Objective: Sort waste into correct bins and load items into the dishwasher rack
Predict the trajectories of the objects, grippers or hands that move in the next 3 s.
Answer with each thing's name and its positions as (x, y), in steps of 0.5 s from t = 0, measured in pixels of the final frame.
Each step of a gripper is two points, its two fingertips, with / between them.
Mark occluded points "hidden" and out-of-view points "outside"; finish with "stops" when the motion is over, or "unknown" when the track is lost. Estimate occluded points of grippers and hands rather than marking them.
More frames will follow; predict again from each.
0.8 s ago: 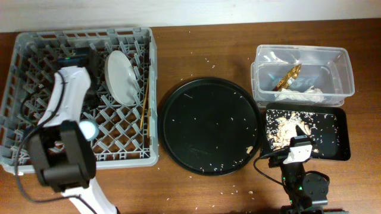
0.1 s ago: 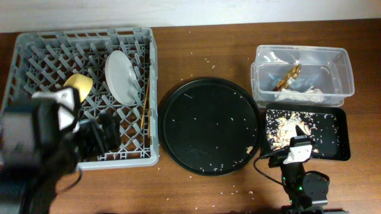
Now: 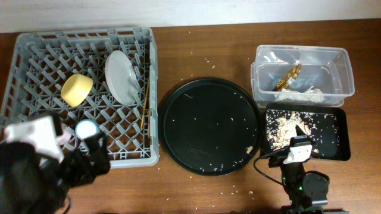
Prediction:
robot's left gripper: (65, 145)/(107, 134) (68, 116)/(111, 115) (101, 134)/(134, 135) stops

